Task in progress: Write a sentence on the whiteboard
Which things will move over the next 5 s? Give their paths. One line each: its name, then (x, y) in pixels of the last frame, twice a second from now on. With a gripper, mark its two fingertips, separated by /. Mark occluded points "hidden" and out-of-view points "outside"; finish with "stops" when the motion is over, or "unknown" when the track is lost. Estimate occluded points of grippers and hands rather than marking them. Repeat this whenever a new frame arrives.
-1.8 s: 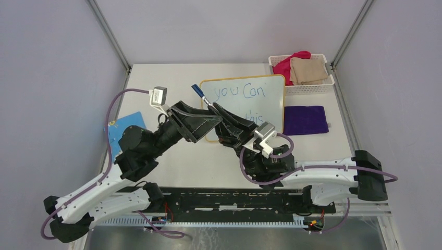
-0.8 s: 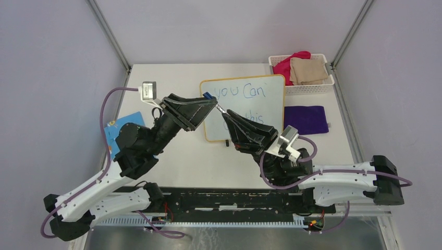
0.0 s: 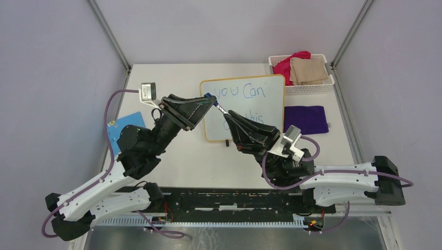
robot's left gripper: (215, 96)/(214, 97) (215, 97)/(215, 97) (221, 96)/(221, 96) (220, 94)/(220, 94) (227, 103)/(226, 104) (228, 112)/(227, 115) (216, 104)/(215, 107) (221, 105)/(221, 108) (213, 102)/(212, 105) (218, 103)/(218, 105) (218, 105)/(218, 105)

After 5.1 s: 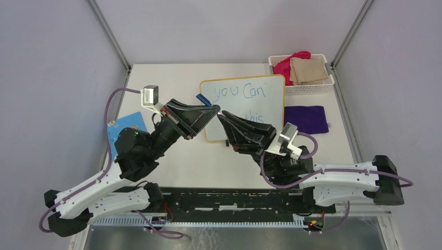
blue-capped white marker: (213, 108) (210, 117) (206, 127) (206, 136) (204, 142) (204, 142) (210, 144) (215, 143) (214, 136) (212, 139) (209, 139)
robot's left gripper: (218, 105)/(218, 105) (215, 106)/(215, 106) (203, 115)/(204, 116) (210, 131)/(211, 133) (207, 131)/(212, 139) (198, 125)/(205, 133) (209, 132)/(209, 133) (217, 136)/(218, 137) (204, 133)/(213, 144) (207, 130)/(215, 143) (215, 139)/(215, 139)
robot's right gripper: (220, 114)/(222, 112) (211, 124)/(222, 110) (215, 133)/(225, 117) (206, 143)/(211, 131) (203, 144)/(203, 144) (203, 147)/(203, 147) (205, 147)/(205, 147) (213, 149)/(213, 149) (211, 138)/(211, 138) (207, 144)/(207, 144) (208, 145)/(208, 145)

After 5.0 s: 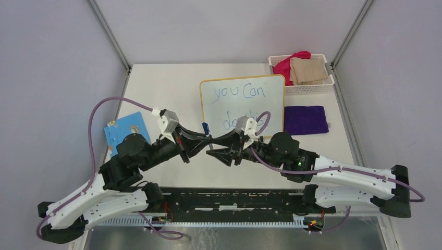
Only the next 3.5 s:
blue-capped white marker: (209, 138) (180, 132) (176, 132) (180, 128) (181, 124) (182, 121) stops
robot's left gripper: (214, 137)/(214, 137) (183, 126)/(183, 126) (177, 129)/(177, 129) (180, 125)/(180, 125) (181, 123)/(181, 123) (181, 120)/(183, 119) stops
robot's right gripper: (207, 150)/(210, 141) (233, 143)/(246, 131) (239, 150)/(252, 138) (242, 150)/(255, 138) (244, 147)/(258, 136) stops

